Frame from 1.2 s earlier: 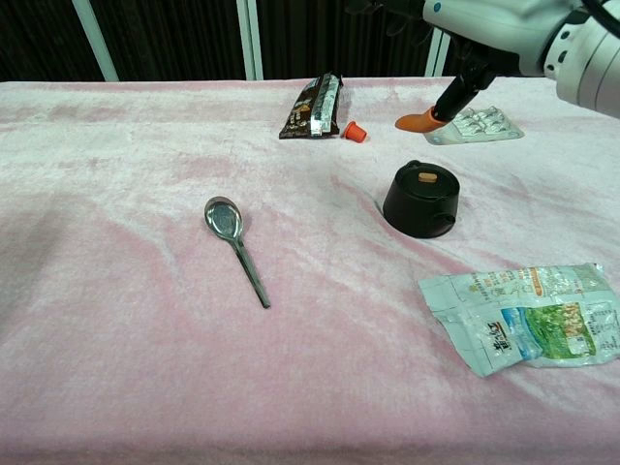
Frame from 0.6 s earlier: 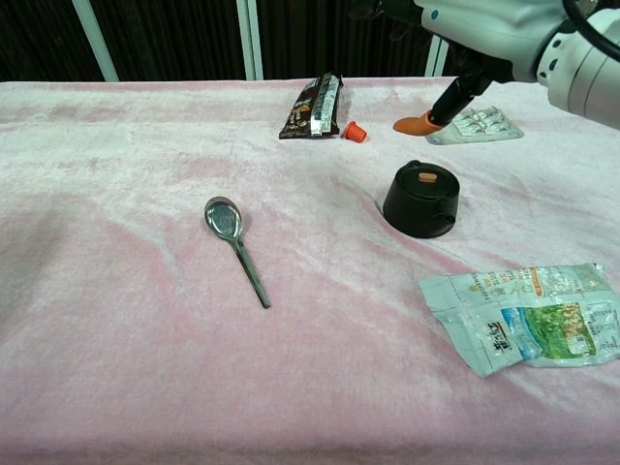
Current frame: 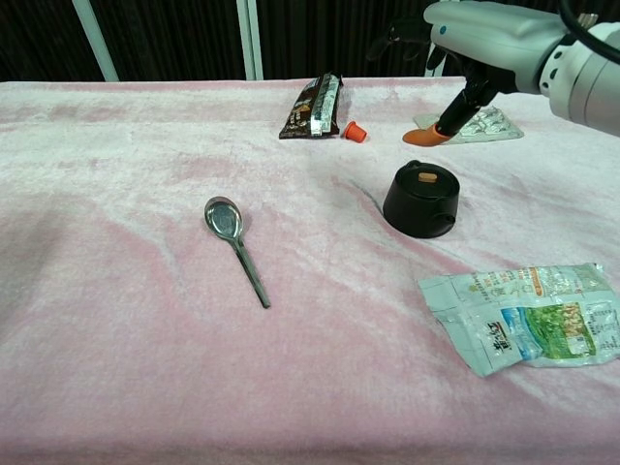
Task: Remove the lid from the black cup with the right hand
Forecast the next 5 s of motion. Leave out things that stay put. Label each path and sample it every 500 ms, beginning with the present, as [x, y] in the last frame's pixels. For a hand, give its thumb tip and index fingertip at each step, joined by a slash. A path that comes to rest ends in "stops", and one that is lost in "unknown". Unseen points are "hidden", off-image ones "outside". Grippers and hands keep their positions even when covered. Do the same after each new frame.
round black lid with wooden knob: [427, 181] [427, 181] [427, 181] [427, 181] [427, 181] [427, 181] [425, 174] [456, 158] [543, 143] [557, 203] [545, 231]
five-fingered robot hand with orange thumb tip: [405, 138]/[370, 57] [430, 152]/[415, 113] [432, 169]/[422, 143] [427, 180]/[423, 163] [424, 181]/[424, 171] [422, 180]/[422, 171] [420, 170]/[420, 163] [452, 151]/[454, 143] [540, 135]/[542, 126] [553, 196]/[554, 188] [554, 222]/[542, 172]

